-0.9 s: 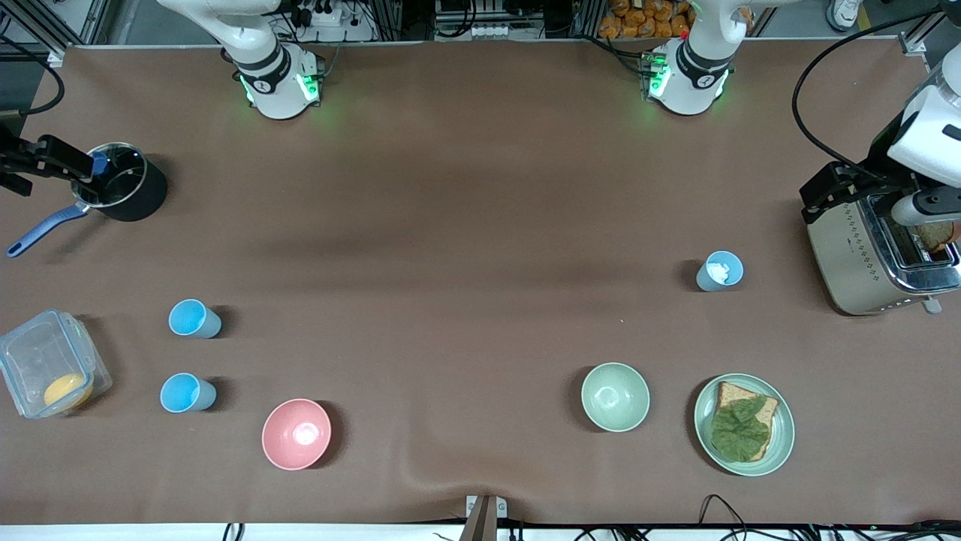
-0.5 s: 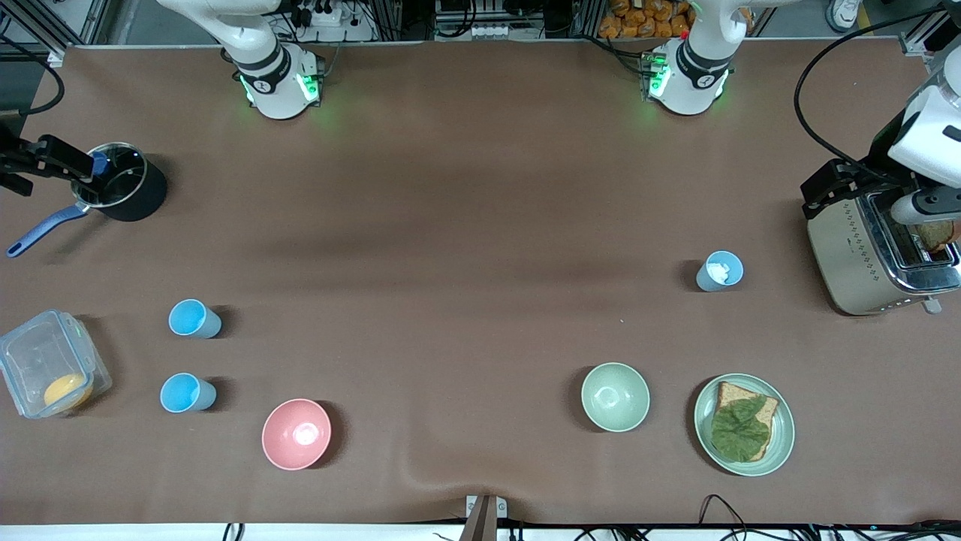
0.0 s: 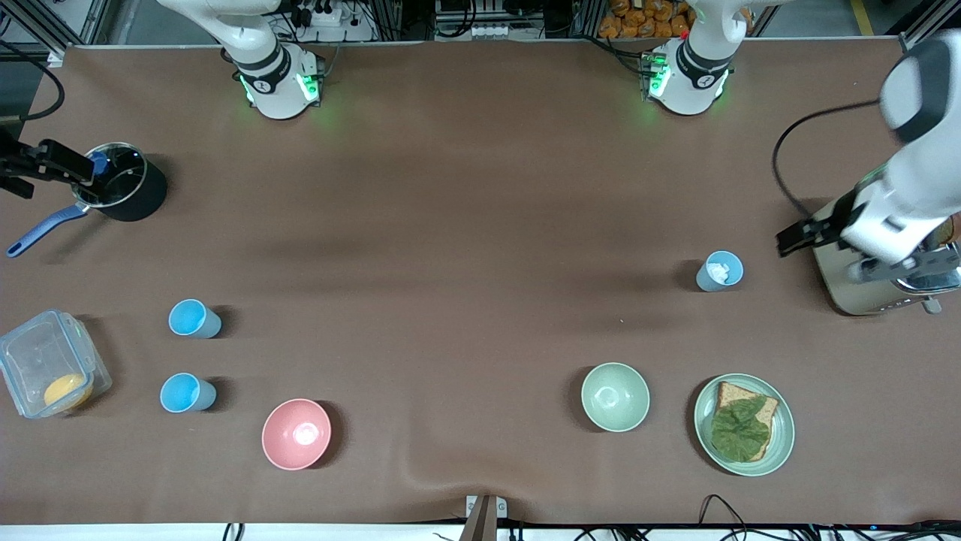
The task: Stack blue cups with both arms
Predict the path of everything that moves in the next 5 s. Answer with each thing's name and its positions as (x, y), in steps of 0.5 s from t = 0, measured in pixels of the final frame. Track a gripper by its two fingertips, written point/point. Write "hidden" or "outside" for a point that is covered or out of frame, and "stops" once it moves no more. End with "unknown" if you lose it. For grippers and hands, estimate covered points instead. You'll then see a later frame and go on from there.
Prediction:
pale blue cup with white inside: (719, 272) (719, 272) (718, 272) (716, 272) (659, 291) (514, 264) (486, 260) (459, 255) stops
blue cup: (194, 319) (194, 319) (194, 319) (194, 319) (194, 319) (194, 319) (195, 319) (197, 318) (193, 310) (189, 303) (252, 291)
robot's left gripper: (782, 253)/(835, 245) (734, 269)/(776, 264) (727, 274)/(756, 270) (728, 275)/(734, 274) (675, 295)/(677, 295) (531, 266)/(532, 266) (483, 256)/(485, 256) (475, 253)/(476, 253) (461, 259)/(478, 253) (506, 289)/(551, 269) (717, 275)/(773, 259)
robot's right gripper: (34, 193)/(97, 190) (30, 241)/(85, 245) (47, 279)/(96, 284) (97, 308)/(143, 308) (115, 307)/(155, 310) (128, 312)/(165, 315) (153, 317)/(190, 320) (170, 317)/(189, 319) (178, 319)/(179, 319) (168, 304)/(169, 304) (228, 286)/(230, 286)

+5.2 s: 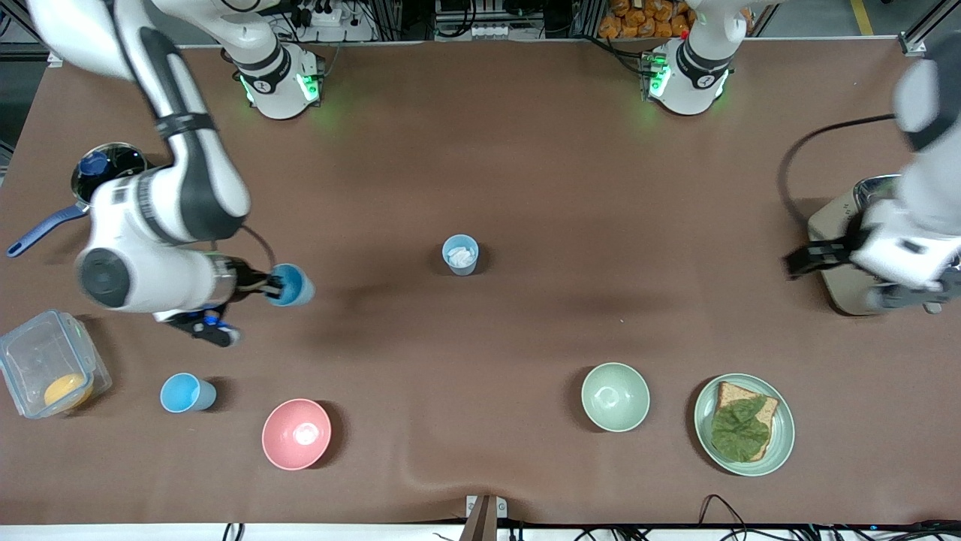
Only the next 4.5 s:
blue cup: (291, 286) (362, 287) (433, 258) (462, 245) stops
robot's left gripper: (795, 274)/(854, 262) (865, 235)/(933, 228) (872, 212)/(940, 206) (856, 206)/(925, 201) (844, 207)/(912, 203) (837, 204)/(905, 200) (838, 203)/(905, 199) (838, 203)/(905, 199) (838, 202)/(905, 198) (843, 199)/(912, 195)
robot's right gripper: (276, 280)/(278, 280) (348, 281)/(350, 281) (443, 241)/(444, 243) (449, 233)/(450, 234) (447, 230)/(453, 235) (386, 221)/(419, 245) (252, 257)/(294, 272) (160, 243)/(204, 247) (69, 232)/(122, 228) (33, 200)/(92, 199)

